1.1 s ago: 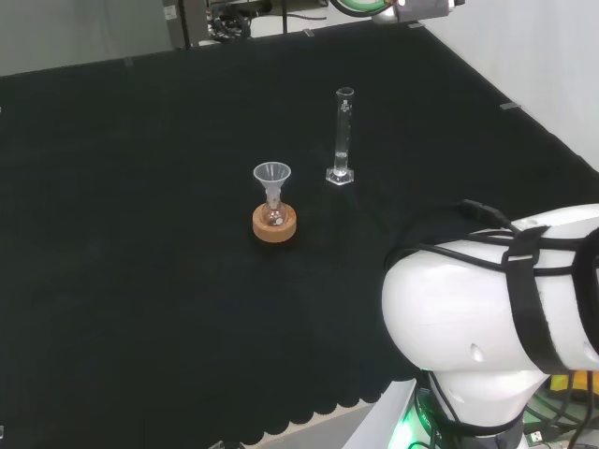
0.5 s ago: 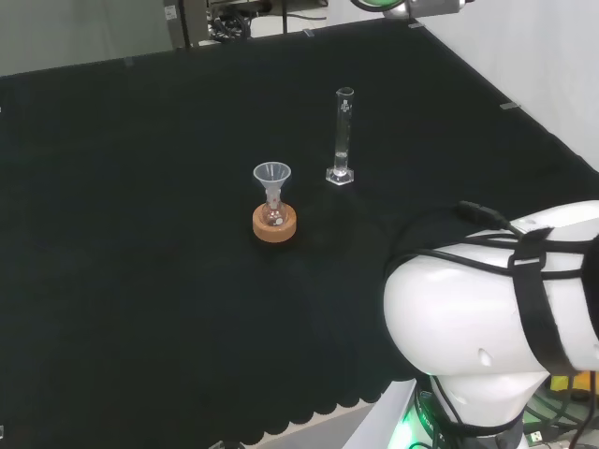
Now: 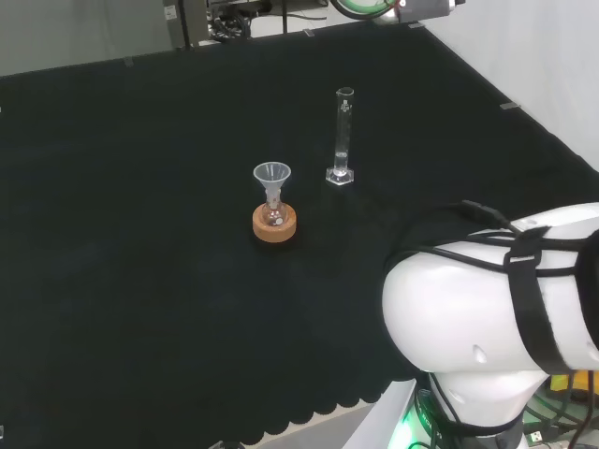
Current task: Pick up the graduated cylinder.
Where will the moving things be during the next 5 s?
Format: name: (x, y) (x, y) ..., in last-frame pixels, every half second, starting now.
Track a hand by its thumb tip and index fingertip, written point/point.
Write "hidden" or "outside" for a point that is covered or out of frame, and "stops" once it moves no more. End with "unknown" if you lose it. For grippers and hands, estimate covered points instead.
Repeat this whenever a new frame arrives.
white and black robot hand: outside outside outside (345, 42)/(356, 11) (344, 66)/(354, 35) (358, 48)/(369, 13) (367, 41)/(376, 9) (351, 86)/(359, 53) (352, 103)/(357, 66) (348, 114)/(353, 77) (342, 126)/(347, 90)

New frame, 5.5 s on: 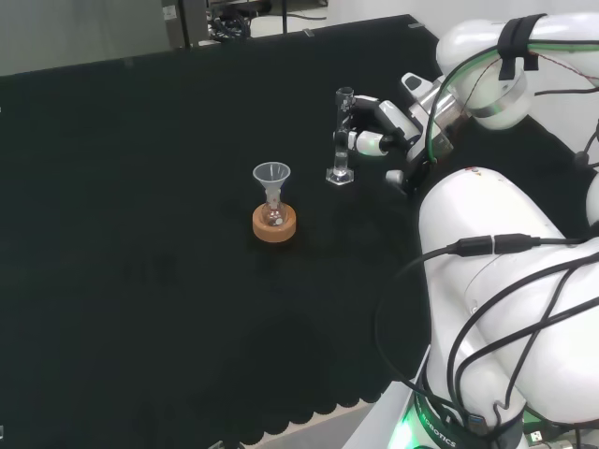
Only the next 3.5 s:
white and black robot hand: (336, 138)/(342, 102) (335, 138)/(340, 103) (334, 138)/(338, 105) (333, 138)/(337, 107) (335, 138)/(335, 111) (336, 138)/(334, 117) (335, 137)/(334, 121) (337, 130)/(337, 116)

